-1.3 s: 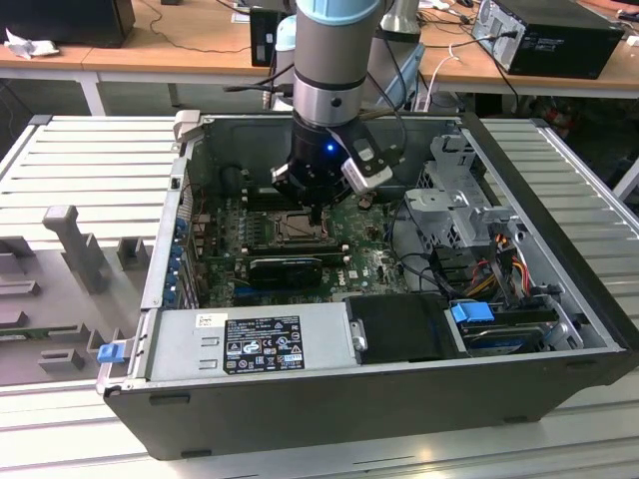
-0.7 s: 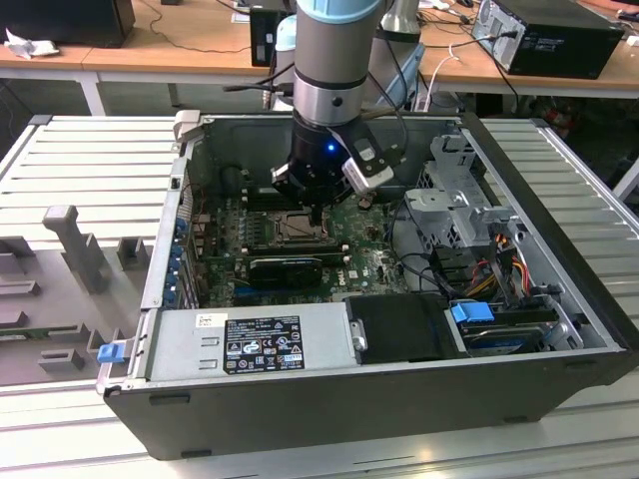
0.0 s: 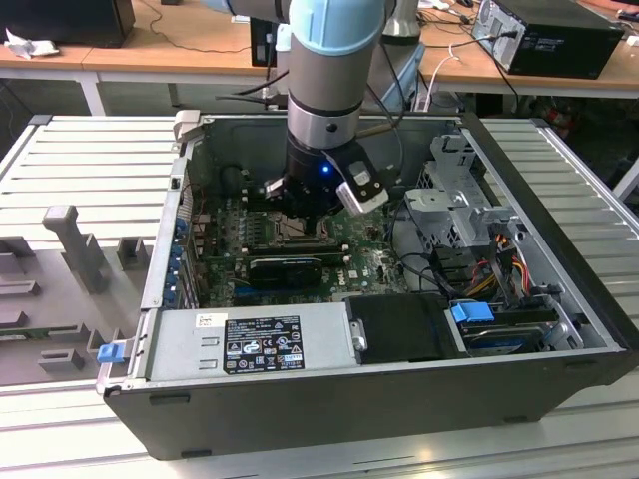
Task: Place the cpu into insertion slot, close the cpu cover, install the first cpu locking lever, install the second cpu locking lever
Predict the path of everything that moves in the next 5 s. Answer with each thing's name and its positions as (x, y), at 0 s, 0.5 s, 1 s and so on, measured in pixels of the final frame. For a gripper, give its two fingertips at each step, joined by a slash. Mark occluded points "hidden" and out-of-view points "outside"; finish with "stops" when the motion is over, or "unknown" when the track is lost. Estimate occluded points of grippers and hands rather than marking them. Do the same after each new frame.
metal cpu locking lever: (301, 231) (301, 231) (301, 231) (301, 231) (300, 233) (299, 236) (299, 241) stops
gripper: (309, 233)/(309, 233) (294, 238)/(293, 238) (290, 243)/(289, 243) (281, 243)/(281, 244) (278, 242)/(278, 242) (277, 243)/(276, 243) (275, 246)/(275, 246) (274, 245)/(273, 245) (274, 244)/(273, 244) (274, 242)/(273, 242) (273, 234)/(273, 234)

